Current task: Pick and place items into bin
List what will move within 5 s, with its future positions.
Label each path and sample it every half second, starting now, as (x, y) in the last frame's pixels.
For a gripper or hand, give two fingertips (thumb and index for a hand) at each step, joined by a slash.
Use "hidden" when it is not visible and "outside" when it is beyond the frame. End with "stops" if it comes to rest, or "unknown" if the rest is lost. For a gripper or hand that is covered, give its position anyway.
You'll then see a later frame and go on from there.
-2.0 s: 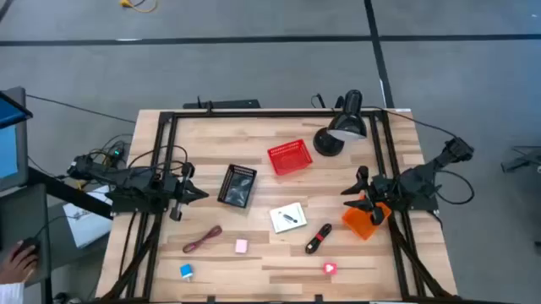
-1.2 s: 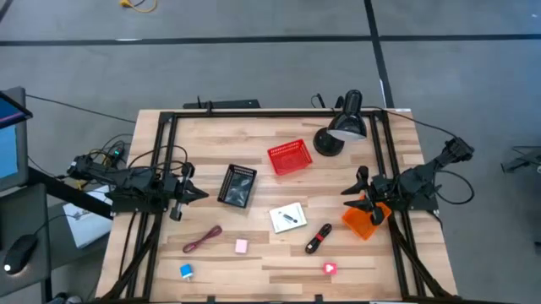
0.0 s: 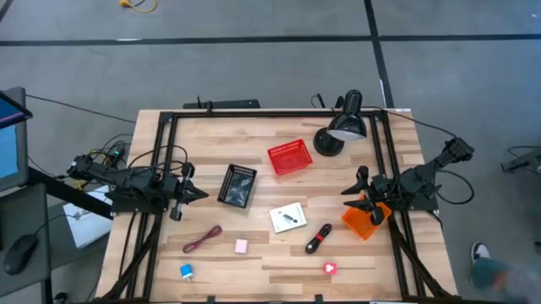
maroon coiled cable: (203, 239) (203, 239) (203, 239) (203, 239) (203, 239) (203, 239) (203, 239) (203, 239) (203, 239) hidden (238, 182)
human hand on the right: (498, 277)/(495, 285) (496, 216)/(495, 223) (460, 154)/(458, 161) (445, 91)/(442, 97) (440, 82)/(436, 89) outside (466, 4)/(462, 8) outside outside outside (447, 95)/(445, 101)
robot's left gripper: (209, 196)/(209, 196) (209, 196)/(209, 196) (209, 196)/(209, 196) (208, 198)/(208, 198) (203, 176)/(203, 178) (208, 198)/(207, 207) (201, 224)/(202, 231) (200, 239)/(202, 245) (200, 235)/(202, 240) (214, 231)/(214, 231) (235, 184)/(235, 185)
robot's right gripper: (343, 202)/(341, 194) (343, 202)/(341, 194) (343, 202)/(341, 194) (343, 202)/(341, 194) (343, 202)/(341, 194) (344, 194)/(342, 185) (344, 186)/(343, 177) stops

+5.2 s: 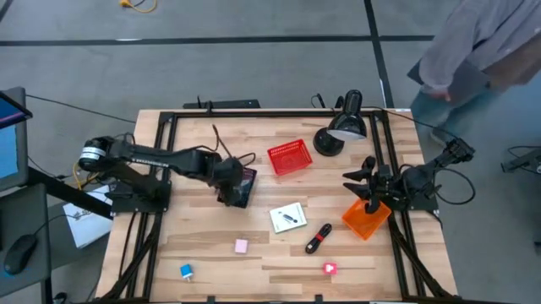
human hand on the right: (447, 95)/(445, 101) (450, 119)/(446, 126) (498, 192)/(498, 200) outside outside outside outside outside outside outside outside
robot's left gripper: (233, 184)/(233, 184) (241, 187)/(241, 188) (239, 192)/(240, 193) (234, 186)/(237, 191) (233, 162)/(236, 169) (207, 140)/(212, 148) (200, 155)/(204, 162) (208, 160)/(212, 167) (208, 161)/(212, 168) (210, 161)/(214, 168) (209, 155)/(214, 162)
robot's right gripper: (343, 183)/(343, 175) (342, 184)/(342, 176) (341, 185)/(341, 177) (342, 185)/(342, 176) (339, 199)/(337, 188) (313, 228)/(310, 218) (316, 250)/(312, 241) (319, 241)/(313, 233) (315, 235)/(312, 231) (282, 215)/(281, 213) (241, 185)/(239, 183)

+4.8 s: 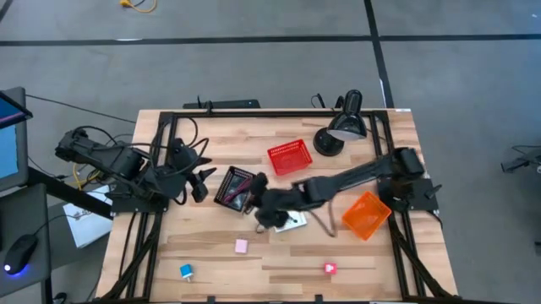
robot's left gripper: (212, 160)/(216, 167) (207, 156)/(211, 163) (206, 156)/(211, 163) (207, 160)/(211, 167) (208, 189)/(209, 196) (202, 257)/(201, 264) (196, 272)/(194, 280) (186, 271)/(184, 276) (183, 272)/(176, 282) (186, 268)/(176, 278) (190, 266)/(180, 275)
robot's right gripper: (251, 199)/(249, 197) (236, 179)/(234, 176) (236, 187)/(233, 183) (238, 192)/(232, 182) (246, 194)/(242, 181) (289, 221)/(283, 211) (290, 222)/(285, 211) (290, 222)/(285, 211) (285, 222)/(281, 211) (281, 222)/(278, 212) (280, 222)/(277, 212)

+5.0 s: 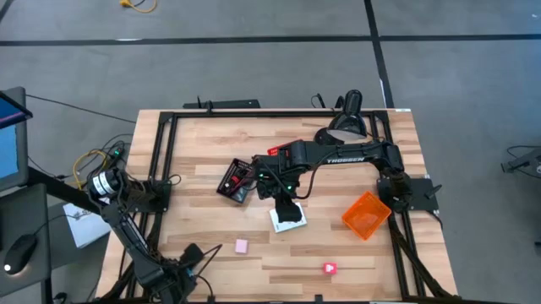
blue charger plug: (187, 272) (187, 272) hidden hidden hidden hidden hidden (287, 167) hidden hidden hidden
robot's left gripper: (190, 266)/(180, 275) (191, 266)/(182, 273) (200, 264)/(195, 271) (215, 249)/(211, 257) (221, 245)/(216, 254) (223, 242)/(219, 250) (257, 194)/(256, 203) (284, 156)/(281, 164) (282, 152)/(279, 159) (280, 154)/(275, 162) (285, 147)/(279, 156)
robot's right gripper: (280, 222)/(277, 212) (279, 223)/(279, 212) (306, 240)/(304, 228) (333, 274)/(329, 258) outside/(343, 295) outside/(343, 302) outside/(339, 300) outside outside outside outside

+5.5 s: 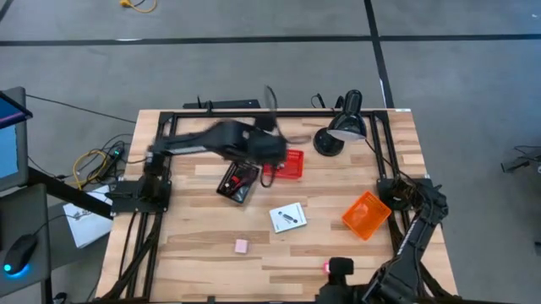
robot's left gripper: (263, 142)/(261, 149) (231, 150)/(229, 157) (207, 191)/(205, 198) (221, 218)/(219, 224) (224, 221)/(222, 227) (224, 221)/(223, 227) (224, 220)/(223, 226) (224, 220)/(223, 226) stops
robot's right gripper: outside/(321, 291) outside/(308, 298) outside/(302, 286) (318, 281)/(321, 266) (326, 271)/(330, 257) (329, 275)/(331, 261) (328, 276)/(329, 262) (321, 261)/(321, 253) (292, 201)/(292, 193) (273, 165)/(278, 158) (273, 166)/(278, 160)

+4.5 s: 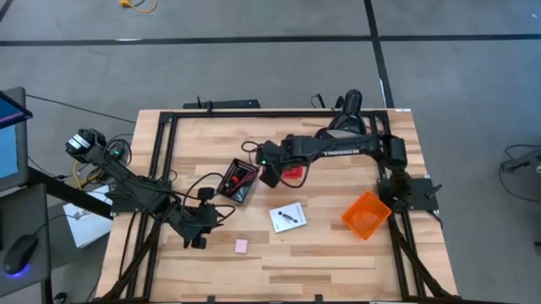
robot's left gripper: (225, 218)/(224, 224) (225, 216)/(224, 222) (225, 216)/(225, 222) (225, 217)/(224, 223) (226, 215)/(224, 225) (241, 239)/(234, 247) (243, 246)/(235, 250) (253, 242)/(245, 246) (252, 243)/(243, 249) (258, 239)/(249, 245) (261, 231)/(253, 238)
robot's right gripper: (273, 165)/(278, 158) (273, 166)/(278, 160) (275, 168)/(279, 162) (273, 174)/(279, 164) (271, 178)/(277, 168) (279, 208)/(284, 194) (289, 233)/(296, 218) (293, 242)/(299, 226) stops

